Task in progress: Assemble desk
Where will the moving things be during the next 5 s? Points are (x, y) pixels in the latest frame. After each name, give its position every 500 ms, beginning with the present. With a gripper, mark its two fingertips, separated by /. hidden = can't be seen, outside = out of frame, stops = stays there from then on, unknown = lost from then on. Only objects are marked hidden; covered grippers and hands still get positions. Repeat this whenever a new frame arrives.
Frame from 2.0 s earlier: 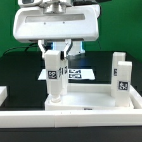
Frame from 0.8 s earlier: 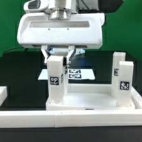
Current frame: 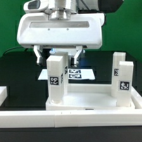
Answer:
white desk leg: (56, 82) (56, 82) (60, 84) (62, 85) (62, 85) (62, 85) (59, 86) (59, 86) (61, 86) stops
white desk top with three attached legs: (91, 97) (91, 97) (91, 96) (91, 96) (91, 96) (91, 96) (91, 96) (92, 96) (94, 97) stops
gripper: (43, 65)/(70, 66) (46, 62)/(73, 62) (49, 56)/(76, 52) (42, 60)/(68, 56) (43, 65)/(72, 62) (45, 74)/(73, 71) (52, 73)/(65, 72) (55, 72)/(64, 73) (64, 73)/(65, 75) (65, 71)/(69, 76) (59, 71)/(77, 75)

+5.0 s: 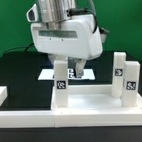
gripper: (59, 71)/(77, 75) (52, 73)/(80, 73) (55, 74)/(74, 74) (57, 74)/(68, 75) (64, 74)/(67, 77) (65, 75)/(66, 78) (59, 72)/(76, 76) (50, 73)/(77, 74) (50, 75)/(69, 75) (56, 74)/(66, 75) (63, 74)/(64, 78)

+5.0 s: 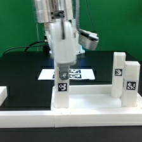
gripper: (63, 74)/(64, 78) (65, 74)/(63, 78) (58, 75)/(67, 81) (54, 75)/(77, 79) (51, 78)/(73, 79) (57, 78)/(68, 79) (62, 77)/(67, 80) (66, 78)/(64, 82) (68, 78)/(63, 82) (73, 70)/(66, 76) (85, 45)/(79, 47)

